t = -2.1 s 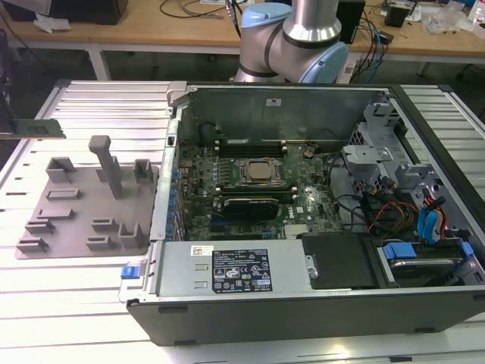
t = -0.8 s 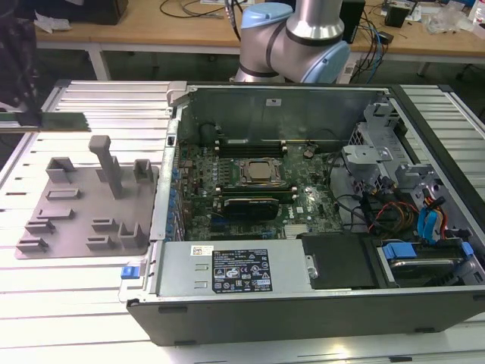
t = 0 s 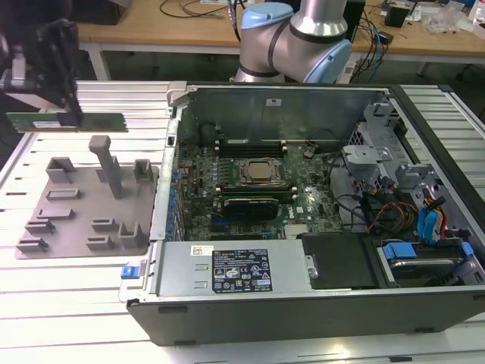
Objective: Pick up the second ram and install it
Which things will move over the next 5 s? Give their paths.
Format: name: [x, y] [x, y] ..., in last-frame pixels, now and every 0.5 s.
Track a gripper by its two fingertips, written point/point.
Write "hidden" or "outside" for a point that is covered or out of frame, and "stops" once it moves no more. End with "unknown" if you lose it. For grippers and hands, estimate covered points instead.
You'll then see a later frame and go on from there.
green RAM stick: [67, 122] [97, 122] [127, 121] [149, 121] [169, 120] [190, 120] [209, 119] [228, 118] [247, 118] [260, 121] [274, 124]
gripper: [83, 129]/[82, 130] [112, 128]/[112, 129] [137, 128]/[137, 128] [161, 128]/[161, 128] [183, 127]/[183, 127] [199, 126]/[199, 127] [211, 126]/[211, 127] [228, 126]/[228, 126] [250, 124]/[250, 125] [258, 120]/[258, 120] [277, 130]/[277, 130]

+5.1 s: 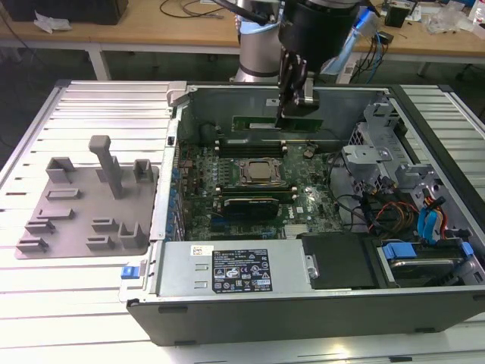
green RAM stick: [277, 124] [290, 130] [298, 133] [301, 134] [296, 134] [292, 135] [287, 139] [284, 144] [282, 151] [281, 155] [280, 158]
gripper: [280, 131]/[280, 132] [291, 136]/[291, 137] [303, 140]/[303, 141] [302, 141]/[302, 141] [294, 141]/[294, 142] [294, 141]/[294, 142] [290, 143]/[290, 144] [286, 152]/[286, 152] [284, 158]/[285, 158] [283, 162]/[283, 163] [282, 166]/[282, 166]

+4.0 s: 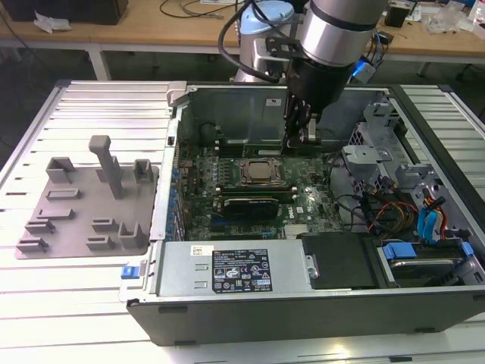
green RAM stick: [282, 151] [281, 155] [280, 158] [279, 162] [277, 165] [271, 170] [265, 174] [259, 179] [259, 181] [259, 183] [258, 185]
gripper: [284, 158]/[285, 158] [283, 162]/[283, 163] [282, 166]/[282, 166] [281, 170]/[281, 170] [280, 173]/[280, 174] [279, 176]/[279, 177] [271, 180]/[271, 180] [260, 185]/[260, 186] [260, 188]/[260, 189] stops

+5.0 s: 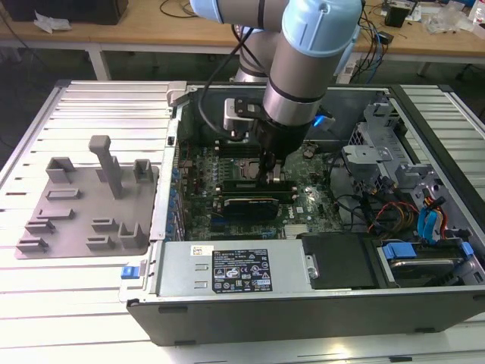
gripper: [259, 192]/[259, 192] [258, 192]/[258, 192] [258, 191]/[258, 192] [258, 191]/[258, 192] [258, 192]/[258, 192] [258, 193]/[258, 193] [257, 195]/[258, 195] [258, 191]/[258, 195] [260, 179]/[260, 181] [260, 178]/[260, 178] [271, 179]/[271, 179]

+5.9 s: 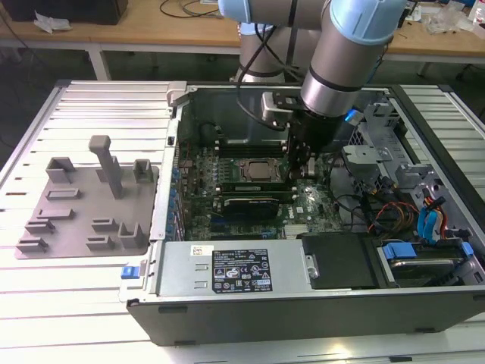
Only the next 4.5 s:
gripper: [287, 188]/[287, 188] [285, 189]/[285, 189] [274, 188]/[274, 188] [254, 191]/[254, 191] [250, 191]/[250, 191] [254, 188]/[254, 188] [244, 188]/[244, 188] [235, 190]/[235, 190] [235, 186]/[235, 186] [244, 183]/[244, 183]

